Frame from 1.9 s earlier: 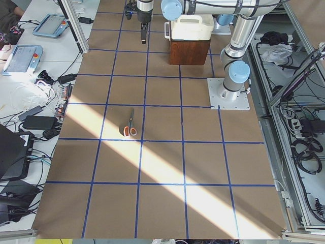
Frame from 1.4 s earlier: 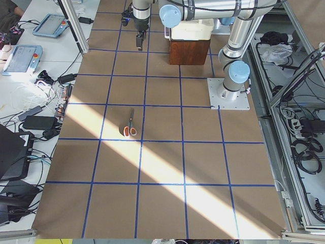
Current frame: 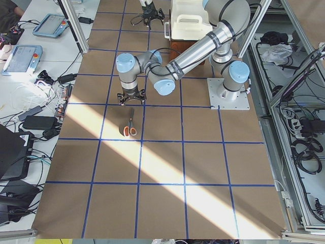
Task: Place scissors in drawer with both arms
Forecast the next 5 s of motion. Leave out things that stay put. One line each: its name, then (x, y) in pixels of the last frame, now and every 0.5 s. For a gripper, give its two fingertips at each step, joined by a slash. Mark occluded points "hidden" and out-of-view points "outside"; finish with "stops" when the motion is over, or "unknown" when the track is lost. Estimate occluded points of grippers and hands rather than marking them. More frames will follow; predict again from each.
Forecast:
orange-handled scissors: (131, 125) (131, 125) (131, 125) (131, 125) (131, 125) (130, 121) (127, 114) (127, 103) (129, 89) (131, 75) (133, 65)
wooden drawer with white handle: (180, 35) (180, 35) (180, 35) (180, 35) (180, 35) (179, 35) (176, 35) (173, 35) (168, 35) (163, 35) (160, 35)
robot's left gripper: (126, 106)/(142, 103) (124, 117)/(138, 116) (125, 122)/(139, 123) (126, 124)/(139, 124) (128, 125)/(138, 125) (131, 125)/(132, 125) (128, 119)/(129, 119) (126, 105)/(127, 105) (127, 90)/(129, 90) (130, 75)/(131, 76) (132, 66)/(133, 66)
robot's right gripper: (163, 26)/(152, 30) (160, 27)/(149, 33) (165, 29)/(155, 35) (166, 30)/(156, 36) (168, 31)/(158, 37) (167, 33)/(160, 38) (165, 34)/(161, 36) (160, 33)/(156, 35) (154, 33)/(151, 35) (150, 34)/(147, 36) (148, 35)/(145, 36)

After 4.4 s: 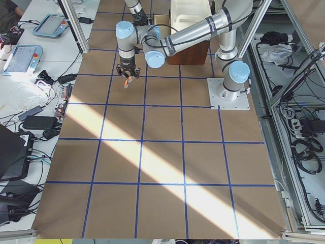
orange-handled scissors: (130, 78) (132, 67) (135, 59) (136, 56) (136, 55) (137, 52) (145, 41) (153, 30) (158, 30) (160, 32) (158, 34)
robot's left gripper: (129, 79)/(131, 79) (132, 68)/(133, 68) (134, 61)/(135, 61) (135, 58)/(136, 58) (135, 58)/(136, 58) (136, 55)/(137, 55) (143, 41)/(144, 41) (152, 33)/(153, 33) (158, 32)/(158, 32) (159, 35)/(160, 35) (159, 36)/(161, 36)
robot's right gripper: (151, 34)/(148, 35) (149, 35)/(146, 36) (147, 35)/(144, 36) (146, 35)/(142, 37) (146, 34)/(140, 36) (145, 20)/(133, 22) (147, 5)/(136, 3) outside outside outside outside

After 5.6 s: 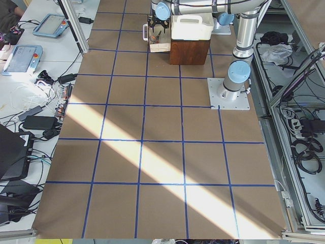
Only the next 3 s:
robot's left gripper: (154, 32)/(164, 33) (154, 27)/(164, 26) (152, 24)/(161, 18) (146, 33)/(150, 24) (145, 41)/(146, 30) (147, 43)/(147, 32) (148, 43)/(147, 33)

